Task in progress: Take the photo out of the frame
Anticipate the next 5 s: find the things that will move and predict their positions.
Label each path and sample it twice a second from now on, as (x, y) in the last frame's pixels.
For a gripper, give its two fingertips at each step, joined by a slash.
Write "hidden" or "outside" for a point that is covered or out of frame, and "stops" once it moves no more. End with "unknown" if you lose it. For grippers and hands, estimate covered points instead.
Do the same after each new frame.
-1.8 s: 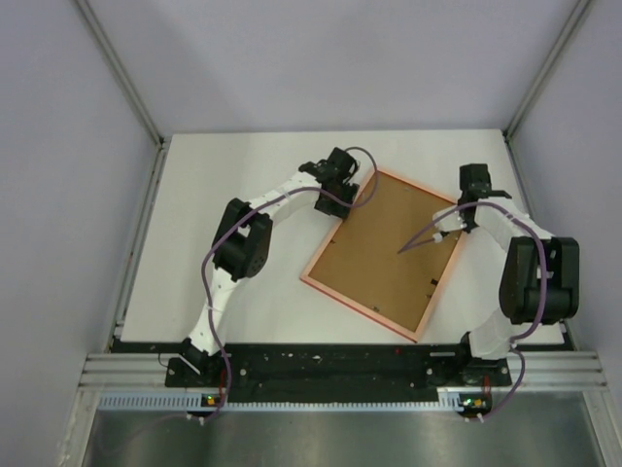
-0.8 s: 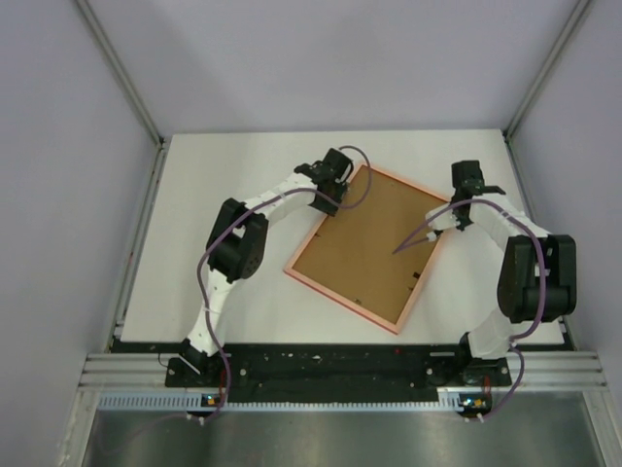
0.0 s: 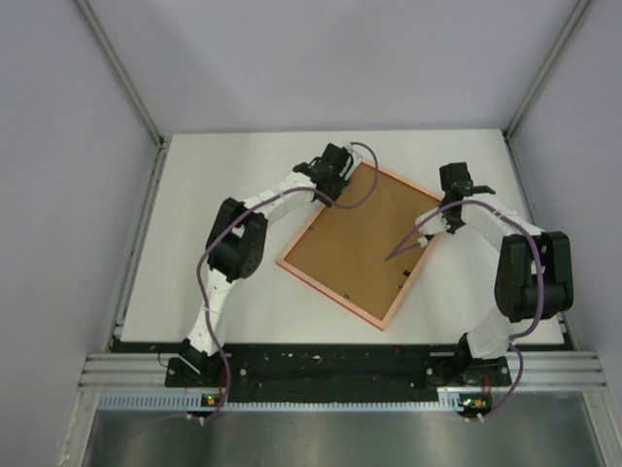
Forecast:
red-handled screwdriver: hidden hidden hidden hidden (408, 184) (391, 193) (386, 196) (386, 196) (385, 194) (379, 184) (374, 168)
robot's left gripper: (316, 189)/(327, 198) (317, 186)/(328, 195) (320, 192)/(331, 201) (313, 199)/(324, 206) (306, 167)/(325, 170) (339, 158)/(351, 163) (368, 178)/(379, 186) (373, 183)/(379, 187) (376, 184)/(376, 184) (367, 172)/(368, 172) (359, 158)/(359, 158)
robot's right gripper: (477, 209)/(474, 204) (474, 209)/(471, 204) (469, 203)/(466, 198) (455, 197)/(453, 192) (421, 200)/(422, 195) (387, 221)/(387, 217) (381, 219)/(381, 216) (381, 219)/(380, 216) (379, 218)/(378, 215) (387, 209)/(385, 192) (398, 194)/(395, 179)

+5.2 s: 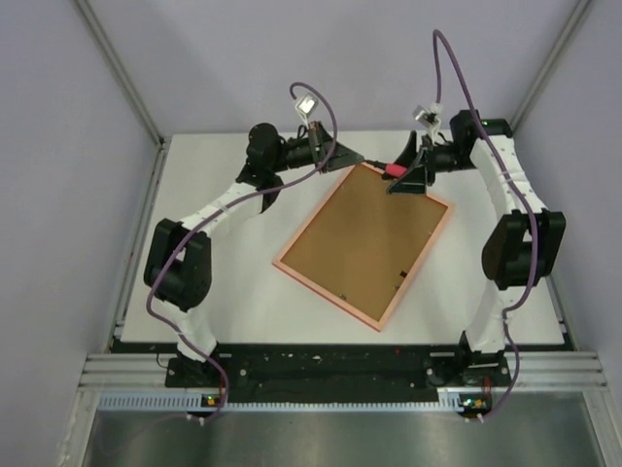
red-handled screwdriver: (380, 165) (380, 162) (379, 159) (379, 159) (382, 162) (383, 162) (407, 176) (432, 190) (457, 204) (465, 210) (448, 216)
robot's left gripper: (363, 157)/(363, 157) (363, 154)/(363, 154) (363, 154)/(363, 154) (363, 153)/(363, 153) (366, 158)/(366, 158) (367, 158)/(367, 157) (357, 156)/(359, 150) (323, 143)/(345, 148) (322, 181)/(344, 201) (313, 182)/(334, 203) (309, 196)/(331, 216)
robot's right gripper: (387, 190)/(383, 177) (380, 180)/(378, 172) (376, 180)/(375, 176) (376, 179)/(375, 174) (377, 177)/(375, 172) (378, 176)/(377, 173) (396, 165)/(396, 162) (409, 188)/(412, 187) (458, 214)/(463, 211) (475, 220)/(480, 216) (451, 227)/(455, 222)

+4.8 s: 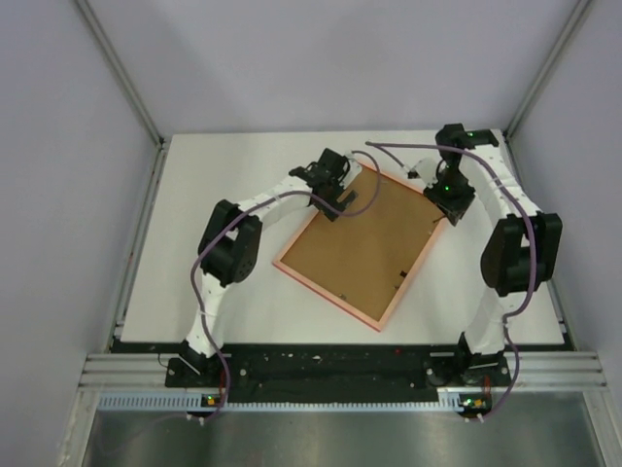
pink wooden picture frame: (366, 239) (366, 239) (366, 239) (365, 240) (360, 243) (356, 244) (352, 245) (352, 245) (352, 245) (347, 243) (353, 243)
red-handled screwdriver: (449, 215) (447, 219) (445, 221) (442, 224) (442, 228) (440, 229) (437, 230) (437, 230) (438, 231) (435, 232) (437, 227)
robot's left gripper: (311, 193)/(333, 213) (308, 198)/(330, 217) (307, 203)/(330, 220) (314, 208)/(325, 216) (320, 212)/(324, 214) (312, 205)/(326, 215) (286, 209)/(302, 220) (296, 220)/(307, 228) (299, 219)/(300, 220) stops
robot's right gripper: (455, 223)/(459, 218) (454, 227)/(457, 223) (449, 228)/(452, 223) (449, 230)/(452, 224) (449, 234)/(451, 229) (447, 238)/(449, 233) (447, 238)/(449, 233) (448, 238)/(449, 233) (449, 239)/(450, 234) (445, 239)/(446, 234) (456, 240)/(457, 235)

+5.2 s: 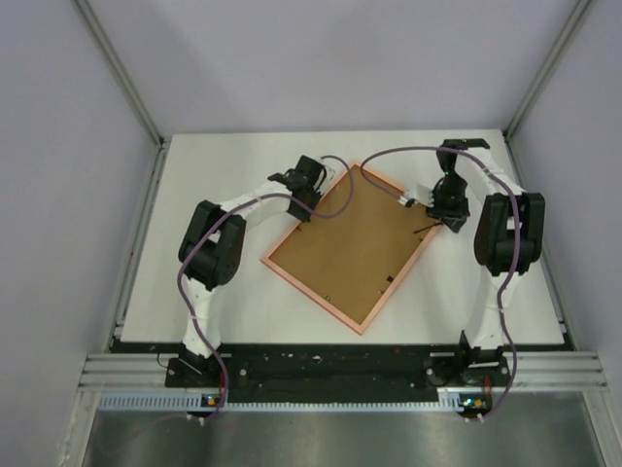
pink wooden picture frame: (356, 242) (356, 242) (356, 241) (356, 240) (353, 237) (351, 233) (348, 229) (347, 221) (346, 217) (343, 217) (337, 219)
robot's left gripper: (302, 217)/(304, 218) (305, 216)/(308, 217) (307, 215)/(310, 217) (305, 209)/(307, 211) (302, 208)/(304, 210) (300, 198)/(302, 200) (299, 196)/(301, 198) (298, 182)/(301, 185) (298, 178)/(300, 180) (296, 178)/(298, 180) (292, 178)/(295, 180)
robot's right gripper: (455, 231)/(455, 226) (450, 210)/(448, 205) (473, 203)/(470, 198) (470, 222)/(467, 217) (459, 225)/(457, 220) (455, 222)/(452, 217) (451, 221)/(448, 216) (452, 213)/(449, 208) (451, 212)/(448, 207) (445, 215)/(442, 210) (437, 221)/(434, 216)

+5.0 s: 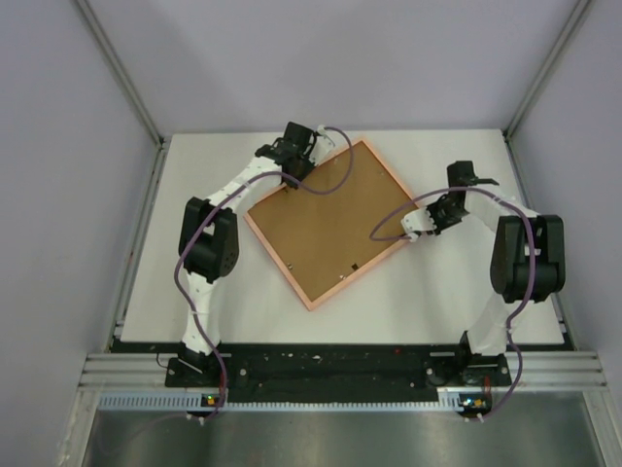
pink wooden picture frame: (336, 219) (333, 220) (330, 219) (329, 220) (335, 219) (338, 226) (342, 233) (347, 234) (338, 221) (334, 214) (342, 223)
red-handled screwdriver: (426, 227) (421, 228) (417, 227) (415, 224) (424, 204) (427, 215) (430, 223) (431, 205) (425, 193) (408, 193) (392, 194)
robot's left gripper: (292, 178)/(295, 180) (291, 178)/(293, 180) (287, 180)/(289, 182) (284, 182)/(287, 184) (285, 191)/(288, 193) (289, 198)/(292, 200) (293, 203)/(295, 205) (301, 203)/(303, 205) (284, 198)/(287, 200) (272, 217)/(276, 217) (279, 221)/(295, 219)
robot's right gripper: (436, 222)/(434, 217) (431, 223)/(429, 218) (426, 219)/(424, 213) (423, 213)/(421, 208) (429, 197)/(427, 191) (435, 207)/(433, 202) (438, 214)/(436, 209) (445, 200)/(442, 195) (435, 182)/(436, 176) (414, 214)/(417, 211) (386, 214)/(390, 212)

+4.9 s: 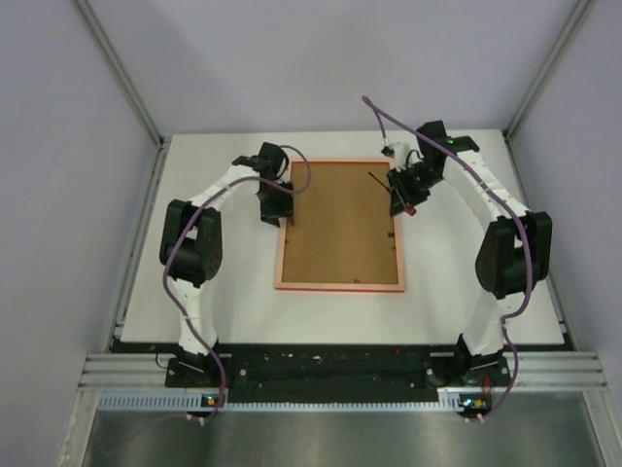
pink wooden picture frame: (342, 223) (342, 223) (342, 223) (344, 222) (350, 222) (359, 226) (365, 229) stops
red-handled screwdriver: (392, 193) (395, 202) (398, 207) (392, 204) (393, 197) (401, 185) (403, 180) (397, 185) (392, 189) (386, 194) (380, 199)
robot's left gripper: (280, 225)/(293, 224) (276, 184)/(294, 184) (280, 180)/(300, 184) (282, 188)/(301, 193) (280, 203)/(298, 206) (293, 233)/(309, 237) (316, 257)/(332, 263) (304, 193)/(326, 198) (318, 173)/(338, 179) (351, 175)/(359, 180) (366, 184)/(369, 186)
robot's right gripper: (391, 214)/(395, 212) (389, 229)/(394, 228) (398, 227)/(403, 225) (390, 223)/(395, 221) (401, 209)/(406, 207) (401, 200)/(406, 198) (402, 188)/(407, 187) (387, 181)/(391, 180) (376, 203)/(379, 201) (377, 226)/(378, 225) (375, 223)/(375, 221)

